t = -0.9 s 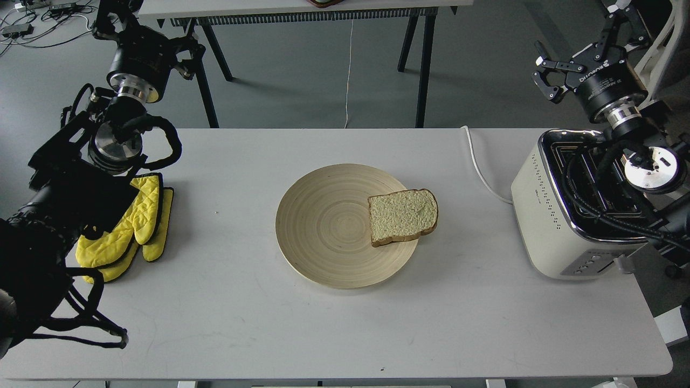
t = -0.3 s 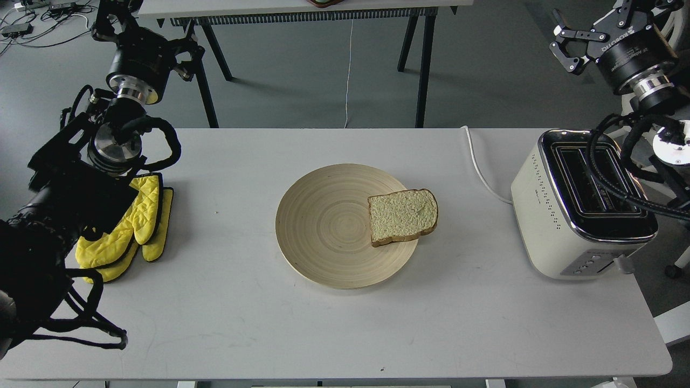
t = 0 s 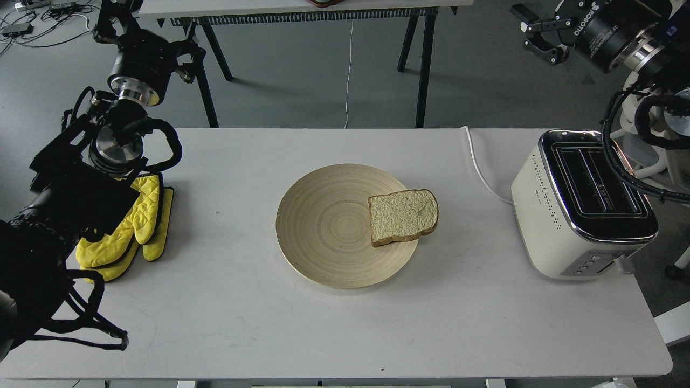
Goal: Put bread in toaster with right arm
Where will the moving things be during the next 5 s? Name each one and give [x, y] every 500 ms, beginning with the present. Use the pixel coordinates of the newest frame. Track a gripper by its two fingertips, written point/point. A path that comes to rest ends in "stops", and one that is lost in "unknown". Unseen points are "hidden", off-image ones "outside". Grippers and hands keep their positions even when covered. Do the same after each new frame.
slice of bread: [402, 217] [402, 217] [402, 217] [402, 217] [401, 216] [399, 216] [414, 179] [504, 78] [611, 85] [622, 129] [597, 152]
robot's right gripper: outside/[519, 6] [446, 80]/[474, 100] [428, 159]/[463, 163] [420, 196]/[450, 199] [425, 208]/[443, 210] [425, 208]/[426, 208] [432, 167]/[433, 167] [526, 49]/[527, 49] [625, 50]/[625, 50] [658, 115]/[658, 115] [620, 138]/[620, 138]

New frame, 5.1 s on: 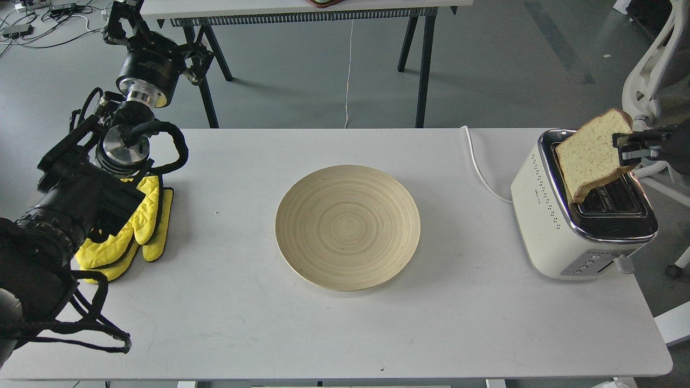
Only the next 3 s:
slice of bread: [595, 154] [609, 147] [609, 166] [598, 175] [581, 179] stops
robot's right gripper: [622, 139]/[622, 139] [637, 126]/[637, 126] [634, 148]/[634, 148] [607, 159]/[663, 146] [582, 21]/[617, 52] outside outside/[514, 28]

